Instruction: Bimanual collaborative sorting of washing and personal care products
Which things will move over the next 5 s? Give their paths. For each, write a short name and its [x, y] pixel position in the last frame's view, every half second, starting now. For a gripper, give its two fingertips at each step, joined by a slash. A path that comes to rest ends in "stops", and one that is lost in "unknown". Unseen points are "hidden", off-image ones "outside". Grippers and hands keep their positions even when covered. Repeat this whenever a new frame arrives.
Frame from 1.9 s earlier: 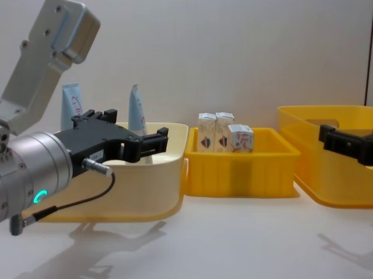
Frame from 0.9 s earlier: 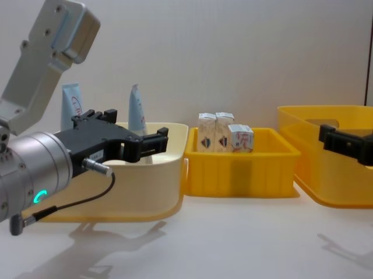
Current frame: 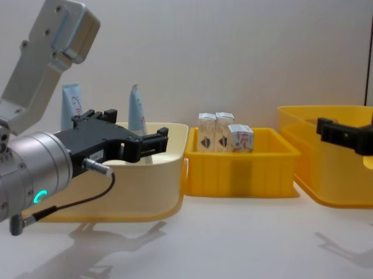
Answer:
pink patterned soap box: [241, 155] [241, 155] [241, 155] [241, 155] [241, 155] [239, 155] [237, 155] [232, 155] [232, 148] [240, 113] [290, 67]
right gripper: [321, 126]/[372, 119] [298, 101]/[353, 97] [261, 84]/[298, 81] [239, 103]/[275, 98] [217, 123]/[252, 115] [211, 128]/[248, 119] [208, 132]/[243, 124] [213, 131]/[237, 126] [216, 124]/[238, 120] [226, 88]/[248, 85] [276, 41]/[299, 40]

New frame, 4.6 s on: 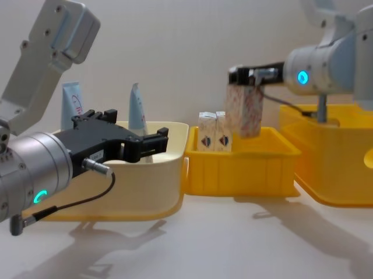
pink patterned soap box: [244, 102] [301, 58] [347, 41] [361, 77] [349, 128] [348, 152] [351, 154] stops
left gripper: [112, 113]/[164, 132] [112, 113]/[164, 132] [112, 113]/[164, 132] [112, 113]/[164, 132] [112, 113]/[164, 132] [112, 113]/[164, 132] [112, 113]/[164, 132] [112, 113]/[164, 132] [107, 114]/[159, 131] [107, 112]/[157, 127] [114, 104]/[162, 121]
right gripper: [231, 78]/[252, 75] [288, 31]/[310, 31] [334, 14]/[356, 15] [349, 43]/[372, 43] [340, 75]/[372, 74] [333, 89]/[372, 86] [328, 73]/[372, 72] [318, 44]/[363, 44] [312, 26]/[356, 28] [310, 19]/[353, 22] [309, 18]/[352, 21]

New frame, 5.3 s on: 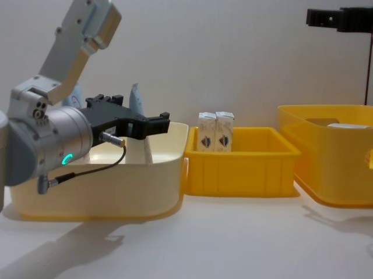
blue and white tube: [139, 138] [139, 138] [139, 138] [143, 137] [142, 137] [141, 116] [151, 54] [164, 9] [179, 1] [191, 6] [202, 13]
left gripper: [119, 99]/[166, 117] [126, 98]/[170, 116] [128, 95]/[170, 111] [138, 98]/[161, 107] [144, 100]/[155, 104] [147, 79]/[157, 81] [156, 16]/[165, 17] [164, 0]/[173, 0] [178, 0]/[187, 0] [191, 0]/[200, 0] [203, 0]/[212, 0]
right gripper: [309, 17]/[352, 20] [309, 17]/[352, 20] [309, 17]/[352, 20] [309, 17]/[352, 20] [309, 17]/[352, 20] [309, 17]/[352, 20] [309, 18]/[352, 20] [291, 27]/[332, 25] [255, 54]/[296, 41] [220, 96]/[254, 72] [187, 141]/[212, 105]

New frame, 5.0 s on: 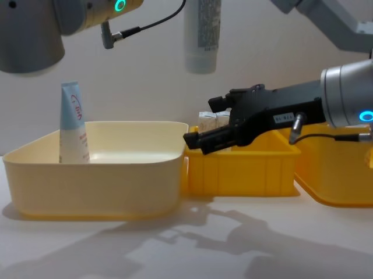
blue and white tube: [202, 13] [201, 18] [198, 22] [202, 27] [210, 29] [218, 31] [223, 31] stops
left gripper: [203, 0]/[212, 0] [202, 0]/[211, 0] [200, 0]/[209, 0] [203, 0]/[213, 0] [211, 0]/[221, 0] [219, 0]/[228, 0] [224, 0]/[233, 0] [225, 0]/[234, 0] [225, 0]/[234, 0] [225, 0]/[234, 0] [221, 0]/[238, 0]
right gripper: [187, 141]/[212, 105] [193, 123]/[220, 88] [216, 92]/[250, 62] [224, 75]/[262, 53] [213, 62]/[252, 46] [202, 52]/[242, 40] [198, 46]/[233, 36] [199, 43]/[228, 35] [200, 42]/[225, 35] stops

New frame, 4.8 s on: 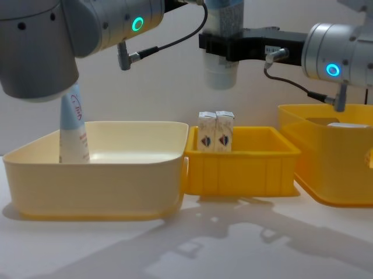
blue and white tube: [224, 28] [225, 27] [226, 26] [263, 18] [311, 15] [362, 14] [372, 14] [351, 41] [328, 74] [320, 80] [320, 80]
left gripper: [225, 0]/[234, 0] [216, 0]/[244, 0] [206, 0]/[253, 0] [202, 0]/[257, 0] stops
right gripper: [202, 41]/[224, 35] [203, 40]/[226, 35] [205, 40]/[227, 34] [241, 34]/[265, 29] [291, 36]/[313, 32] [344, 40]/[363, 35] [355, 42]/[372, 37] [326, 40]/[362, 35] [294, 37]/[334, 31] [282, 36]/[322, 30] [280, 36]/[320, 30]

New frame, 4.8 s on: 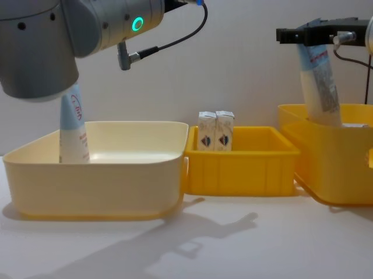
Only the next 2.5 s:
pink patterned soap box: [351, 154] [351, 154] [351, 154] [351, 154] [356, 159] [361, 164]
blue and white tube: [319, 80] [321, 80] [331, 80] [332, 80] hidden hidden
right gripper: [279, 35]/[319, 29] [282, 38]/[322, 31] [303, 35]/[344, 27] [316, 3]/[358, 0] outside outside

